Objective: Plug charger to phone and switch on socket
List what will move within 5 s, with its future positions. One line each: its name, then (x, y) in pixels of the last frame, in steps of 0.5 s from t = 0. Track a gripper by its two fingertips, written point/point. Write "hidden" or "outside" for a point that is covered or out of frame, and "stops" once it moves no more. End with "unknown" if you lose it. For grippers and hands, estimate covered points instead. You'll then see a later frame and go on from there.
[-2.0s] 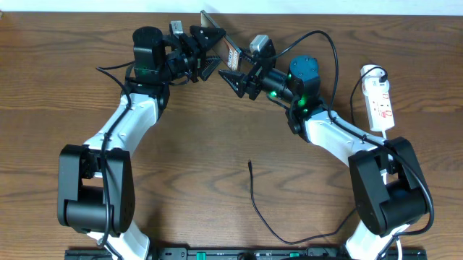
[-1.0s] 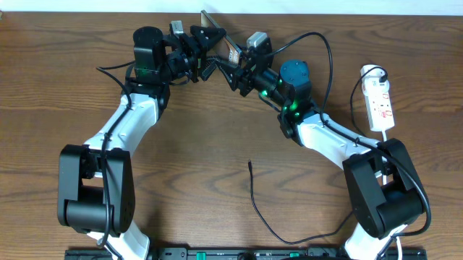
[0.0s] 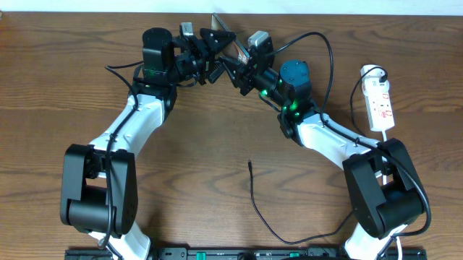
Galaxy smartphone: (231, 42) (231, 41) (231, 41) (231, 40) (230, 40) (229, 41) (231, 42) (234, 43) (239, 40) (243, 42) (235, 46)
robot's left gripper: (230, 58)/(234, 36) (231, 58)/(235, 37) (231, 58)/(235, 37) (232, 58)/(236, 37) (232, 58)/(236, 37) (232, 59)/(237, 34) (231, 60)/(236, 34) (219, 61)/(221, 36) (196, 56)/(196, 31) (173, 56)/(172, 33) (173, 60)/(175, 40)
robot's right gripper: (221, 57)/(232, 49) (226, 54)/(231, 49) (229, 51)/(231, 50) (230, 50)/(232, 49) (231, 50)/(232, 49) (229, 51)/(230, 51) (229, 52)/(229, 51) (234, 49)/(234, 49) (240, 46)/(240, 46) (250, 43)/(250, 43) (245, 45)/(245, 46)

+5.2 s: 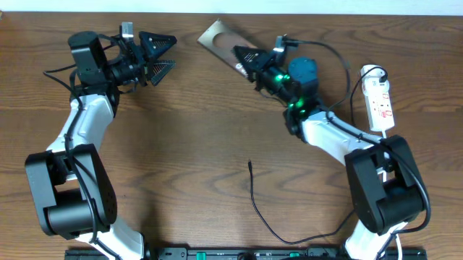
Galaxy smartphone: (229, 48) (210, 59) (207, 62) (205, 61) (205, 62) (205, 62) (182, 60) (142, 57) (132, 69) (132, 73) (132, 74)
robot's left gripper: (174, 60)/(176, 40) (186, 60)/(191, 39) (199, 59)/(204, 38) (200, 54)/(204, 34) (204, 47)/(205, 42) (204, 45)/(204, 44) (200, 44)/(200, 43) (133, 38)/(133, 36) (132, 51)/(132, 50) stops
robot's right gripper: (234, 50)/(234, 50) (215, 59)/(215, 60) (210, 61)/(210, 62) (208, 61)/(208, 62) (208, 61)/(208, 61) (207, 61)/(207, 63) (206, 49)/(200, 77) (196, 55)/(201, 75) (194, 91)/(217, 102) (211, 134)/(238, 134) (228, 158)/(256, 160)

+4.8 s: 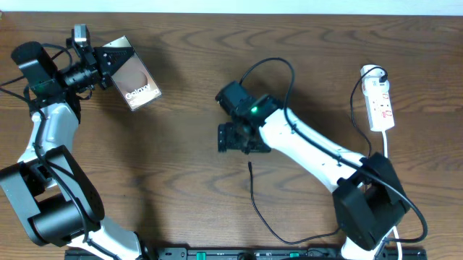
Galaxy smartphone: (132, 74) (132, 74) (132, 74) (132, 74) (132, 74) (132, 74) (132, 74) (132, 74) (138, 72) (146, 70) (149, 69)
black charger cable: (344, 224) (344, 225) (344, 225) (344, 225) (344, 225) (342, 225) (328, 213) (311, 197) (304, 189) (300, 182) (298, 180)
robot's left gripper: (133, 52)/(133, 52) (133, 52)/(133, 52) (133, 52)/(133, 52) (133, 52)/(133, 51) (133, 52)/(133, 51) (133, 52)/(133, 51) (133, 52)/(133, 51) (133, 52)/(133, 52) (155, 52)/(155, 51) (154, 48)/(154, 47) (151, 45)/(151, 45)
robot's right gripper: (224, 146)/(253, 147) (231, 167)/(258, 170) (232, 171)/(254, 174) (234, 169)/(255, 171) (237, 171)/(251, 172) (240, 172)/(246, 172) (240, 171)/(240, 171) (187, 148)/(187, 148) (176, 132)/(176, 132) (174, 128)/(174, 128) (179, 120)/(179, 120)

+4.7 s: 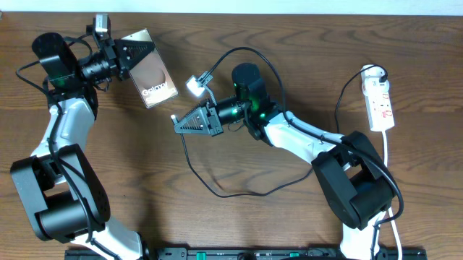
Galaxy smartphone: (149, 69) (149, 70) (150, 71) (152, 72) (161, 73) (161, 73) (162, 73) (166, 74) stops
robot's left gripper: (153, 47)/(153, 46) (149, 45)/(149, 44) (150, 48)/(150, 47) (163, 51)/(163, 51) (168, 52)/(168, 52) (168, 52)/(168, 52) (168, 52)/(168, 52) (173, 53)/(173, 52) stops
robot's right gripper: (176, 128)/(176, 128) (182, 117)/(182, 117) (178, 125)/(178, 125) (175, 128)/(175, 128) (175, 128)/(175, 128) (176, 127)/(176, 127) (177, 126)/(177, 126) (177, 125)/(177, 125) (179, 122)/(179, 122) stops

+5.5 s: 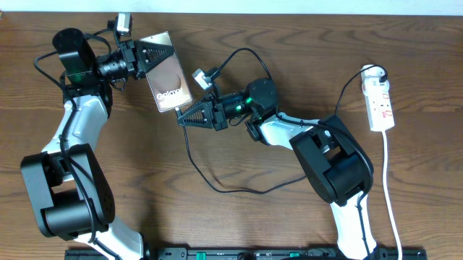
robot's right gripper: (180, 120)/(180, 120) (180, 120)/(180, 120) (179, 119)/(179, 119) (179, 118)/(179, 118) (179, 117)/(179, 117) (179, 113)/(179, 113) (178, 111)/(178, 111) (178, 112)/(178, 112) (181, 111)/(181, 111) (183, 112)/(183, 112) (183, 109)/(183, 108)

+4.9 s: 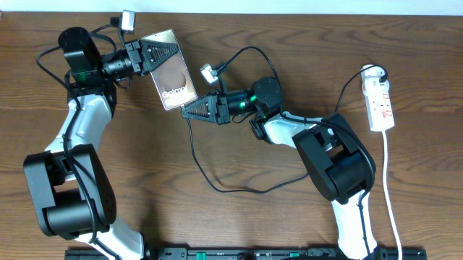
robot's right gripper: (183, 112)/(183, 112) (183, 106)/(182, 99) (184, 111)/(182, 102) (174, 123)/(174, 118) (174, 122)/(174, 118) (174, 122)/(174, 118) (174, 121)/(174, 121) (174, 120)/(174, 120) (175, 120)/(175, 120) (176, 118)/(176, 118) (177, 113)/(177, 113)

